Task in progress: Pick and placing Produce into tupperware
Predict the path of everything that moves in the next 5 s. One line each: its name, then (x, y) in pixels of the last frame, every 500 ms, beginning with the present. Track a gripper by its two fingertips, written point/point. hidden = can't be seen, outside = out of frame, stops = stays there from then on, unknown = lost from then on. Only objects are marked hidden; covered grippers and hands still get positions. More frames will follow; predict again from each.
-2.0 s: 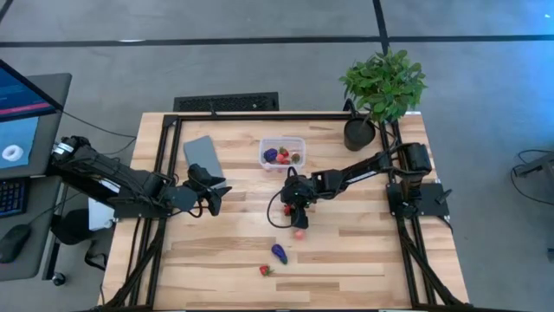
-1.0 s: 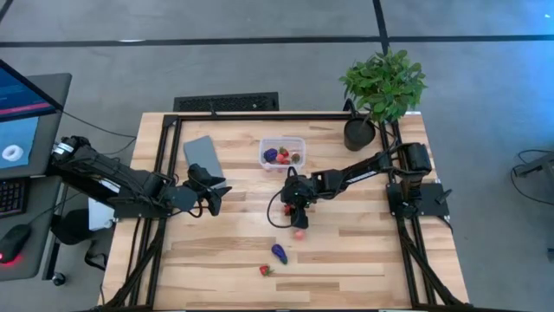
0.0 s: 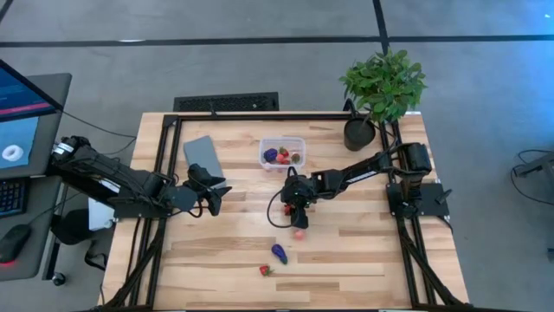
red strawberry: (288, 211) (289, 210) (290, 210) (288, 210) (285, 209) (282, 190) (281, 156) (288, 138) (291, 133) (291, 137) (291, 142)
robot's right gripper: (288, 216)/(288, 207) (288, 216)/(288, 207) (288, 213)/(288, 205) (286, 216)/(286, 207) (282, 216)/(282, 207) (275, 201)/(275, 193) (277, 160)/(279, 152) (284, 139)/(287, 132) (285, 137)/(288, 131) (285, 138)/(288, 132) (287, 144)/(291, 138)

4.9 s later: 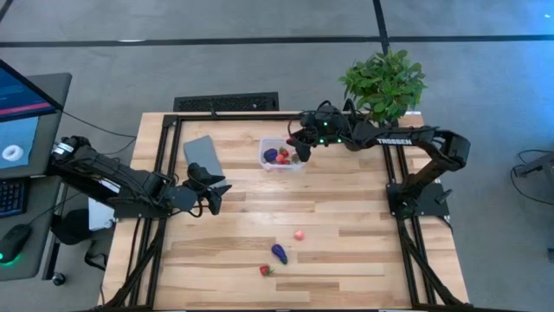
red strawberry: (291, 141) (292, 144) (284, 153) (281, 158) stops
robot's right gripper: (287, 143)/(290, 136) (286, 145)/(289, 138) (278, 153)/(283, 146) (277, 150)/(282, 144) (286, 158)/(291, 149) (299, 205)/(300, 195) (306, 236)/(305, 224) (302, 244)/(302, 231) (300, 239)/(301, 226) stops

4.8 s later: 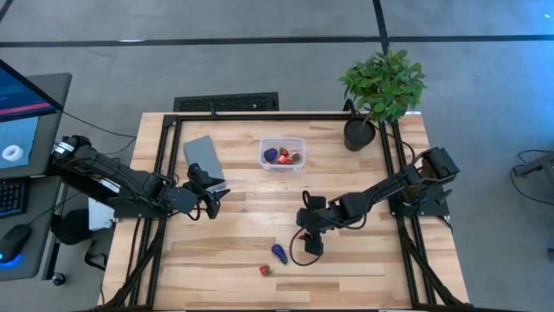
small pink fruit: (299, 235) (299, 235) (299, 235) (299, 235) hidden hidden hidden (294, 230) (290, 212) (288, 179) (285, 162)
robot's right gripper: (300, 238)/(301, 225) (298, 242)/(299, 229) (297, 241)/(298, 229) (295, 239)/(296, 226) (293, 243)/(294, 230) (293, 242)/(294, 230) (294, 240)/(294, 232) (291, 232)/(292, 225) (285, 217)/(287, 210) (285, 180)/(289, 173) (287, 153)/(291, 147)

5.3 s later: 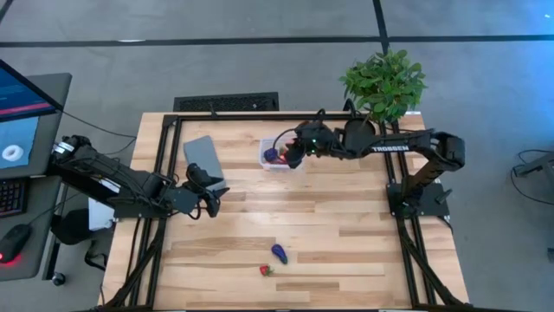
robot's left gripper: (224, 180)/(229, 188) (224, 177)/(229, 185) (223, 178)/(229, 186) (224, 178)/(229, 186) (224, 178)/(229, 186) (224, 178)/(229, 186) (232, 186)/(235, 195) (251, 215)/(251, 226) (259, 220)/(258, 232) (267, 235)/(263, 246) (277, 240)/(271, 250)
robot's right gripper: (287, 145)/(291, 141) (285, 144)/(290, 140) (280, 149)/(285, 145) (283, 152)/(288, 147) (283, 153)/(288, 148) (282, 154)/(289, 148) (279, 169)/(284, 158) (293, 200)/(297, 188) (317, 230)/(321, 214) (333, 244)/(339, 230) (340, 249)/(346, 237)

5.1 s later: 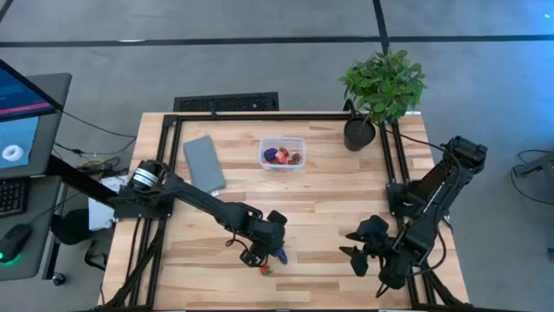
purple eggplant: (279, 253) (279, 253) (279, 253) (279, 253) (279, 253) (279, 253) (286, 250) (296, 236) (306, 223) (313, 202) (309, 174)
robot's left gripper: (277, 242)/(271, 251) (281, 242)/(275, 251) (285, 246)/(279, 255) (283, 247)/(276, 255) (282, 247)/(276, 256) (282, 246)/(276, 254) (285, 241)/(281, 249) (298, 233)/(295, 241) (306, 224)/(304, 232) (310, 198)/(308, 206) (308, 171)/(307, 179)

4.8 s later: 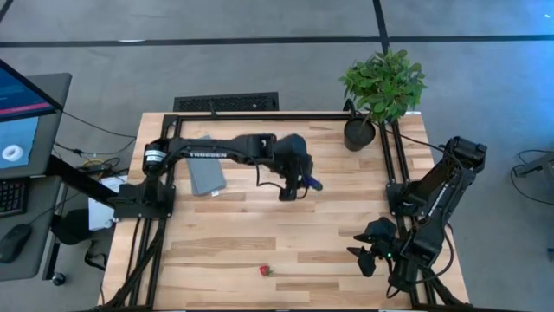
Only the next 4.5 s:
purple eggplant: (313, 183) (303, 161) (296, 156) (290, 152) (289, 151) (291, 152) stops
robot's left gripper: (309, 179)/(308, 188) (301, 159)/(301, 167) (287, 154)/(288, 161) (282, 148)/(283, 154) (281, 147)/(282, 153) (280, 144)/(281, 152) (278, 145)/(280, 154) (269, 148)/(269, 158) (265, 176)/(263, 187) (260, 206)/(258, 219)
robot's right gripper: (348, 249)/(354, 237) (347, 249)/(354, 238) (345, 246)/(352, 235) (343, 243)/(351, 233) (343, 242)/(351, 232) (343, 242)/(351, 232) (343, 242)/(351, 232) (344, 237)/(352, 226) stops

